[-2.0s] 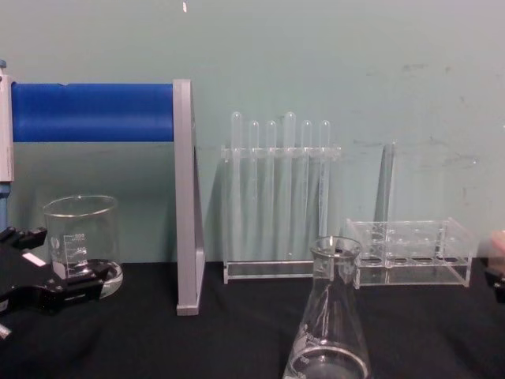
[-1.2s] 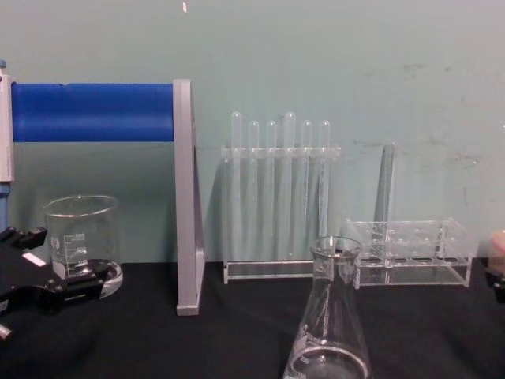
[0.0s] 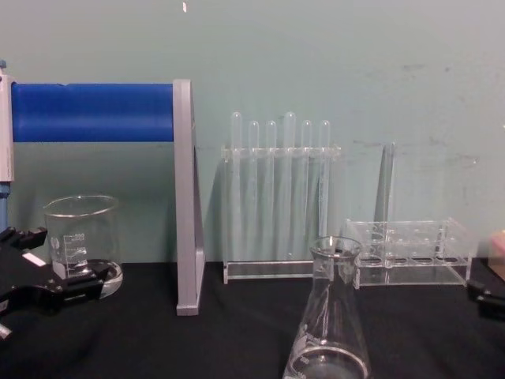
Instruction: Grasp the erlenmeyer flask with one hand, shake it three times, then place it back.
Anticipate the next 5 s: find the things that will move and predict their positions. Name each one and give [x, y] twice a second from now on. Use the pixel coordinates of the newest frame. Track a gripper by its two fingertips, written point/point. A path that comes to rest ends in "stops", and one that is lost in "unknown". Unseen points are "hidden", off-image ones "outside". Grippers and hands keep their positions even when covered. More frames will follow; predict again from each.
glass erlenmeyer flask: [330, 333] [330, 333] [330, 333] [330, 333] [330, 333] [330, 333] [330, 333] [330, 333] [346, 275] [350, 243] [323, 254]
robot's right gripper: [477, 284]/outside [398, 300]/[454, 267] [349, 310]/[400, 277] [316, 301]/[364, 268] [294, 277]/[343, 248] [292, 276]/[342, 247] [300, 271]/[334, 251] [307, 267]/[329, 254] [326, 202]/[351, 192] [333, 171]/[359, 161] [309, 180]/[336, 170]

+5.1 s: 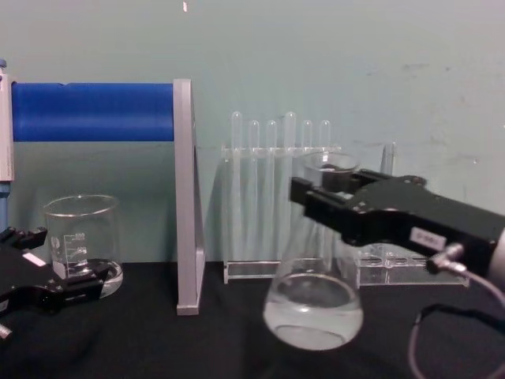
glass erlenmeyer flask: [318, 256] [249, 280] [251, 283] [341, 251] [440, 229] [459, 231] [360, 249] [276, 276] [280, 276] [358, 254] [445, 233]
robot's right gripper: [294, 183]/[322, 172] [216, 206]/[247, 191] [203, 214]/[235, 198] [315, 183]/[343, 172] [424, 165]/[453, 157] [441, 167]/[470, 159] [341, 174]/[369, 166] [246, 201]/[275, 190] [240, 203]/[269, 191] [351, 177]/[378, 169] [431, 167]/[459, 160]

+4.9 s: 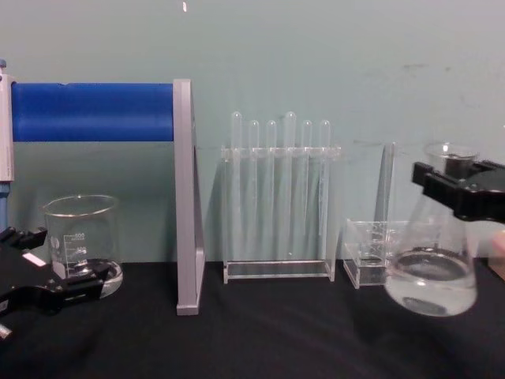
glass erlenmeyer flask: [437, 234] [479, 229] [435, 238] [334, 267] [295, 285] [325, 273] [418, 242] [466, 236] [440, 247] [416, 264] [391, 284]
robot's right gripper: [422, 168]/[450, 161] [464, 164]/[493, 158] [417, 171]/[446, 164] [305, 195]/[332, 186] [246, 220]/[275, 207] [301, 199]/[328, 188] [409, 172]/[436, 164] [461, 169]/[490, 163] [430, 178]/[458, 171] [374, 194]/[401, 186] [362, 208]/[389, 200]

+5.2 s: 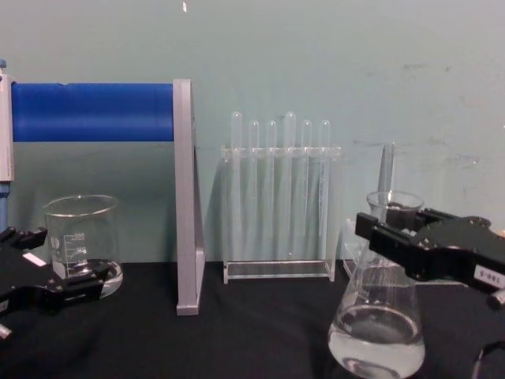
glass erlenmeyer flask: [382, 292] [379, 313] [376, 335] [375, 339] stops
robot's right gripper: [363, 219]/[389, 210] [360, 243]/[386, 233] [356, 263]/[382, 253] [354, 270]/[380, 259] [352, 271]/[382, 259] [341, 277]/[395, 255] [346, 284]/[402, 261] [387, 315]/[442, 285] [463, 290]/outside [481, 263]/outside [471, 274]/outside

